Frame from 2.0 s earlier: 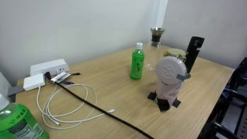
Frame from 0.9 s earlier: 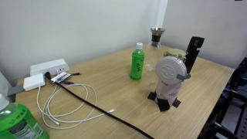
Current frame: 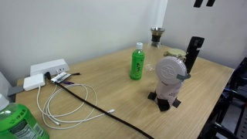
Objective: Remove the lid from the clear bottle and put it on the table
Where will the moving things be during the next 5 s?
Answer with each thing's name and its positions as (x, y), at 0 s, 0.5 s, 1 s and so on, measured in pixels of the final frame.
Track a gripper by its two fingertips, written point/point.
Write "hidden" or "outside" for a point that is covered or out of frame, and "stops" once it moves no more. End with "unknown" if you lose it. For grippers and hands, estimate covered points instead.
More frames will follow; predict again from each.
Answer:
gripper: (208, 6)/(197, 7) (199, 2)/(188, 3) (183, 10)/(172, 11) (173, 13)/(163, 15) (169, 18)/(159, 21) (166, 21)/(157, 24) (164, 23)/(154, 27) (163, 24)/(154, 27) (164, 24)/(155, 28) (164, 26)/(156, 29) (161, 28)/(155, 30)

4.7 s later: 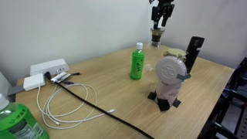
gripper: (163, 26)/(155, 29) (161, 28)/(155, 30) (159, 28)/(153, 29) (159, 28)/(156, 29) (160, 28)/(157, 29) (161, 26)/(160, 27) (165, 27)/(160, 28) (164, 27)/(160, 29) (162, 29)/(161, 29) (162, 28)/(158, 29) (161, 30)/(157, 31)

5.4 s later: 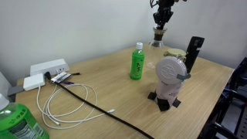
round silver metal lid: (160, 29) (160, 29) (159, 20) (160, 12) (170, 11) (184, 20) (194, 33) (205, 46) (207, 50) (207, 51) (206, 53)
gripper: (160, 31)/(159, 31) (160, 30)/(159, 30) (160, 23)/(160, 23) (160, 7)/(159, 7) (171, 8)/(170, 9) (192, 18)/(191, 18) (210, 36)/(209, 36) (210, 46)/(209, 46) (209, 53)/(208, 53) (209, 51)/(208, 51) (209, 51)/(208, 51)

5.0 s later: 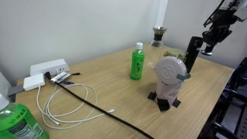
round silver metal lid: (206, 53) (203, 60) (200, 67) (196, 75) (192, 85) stops
gripper: (209, 51)/(208, 51) (207, 53)/(206, 53) (207, 65)/(206, 65) (196, 75)/(195, 75) (193, 84)/(192, 85) (193, 85)/(191, 85) (195, 81)/(185, 81) (198, 78)/(183, 77) (202, 75)/(187, 75) (206, 68)/(190, 69) (216, 55)/(199, 56)

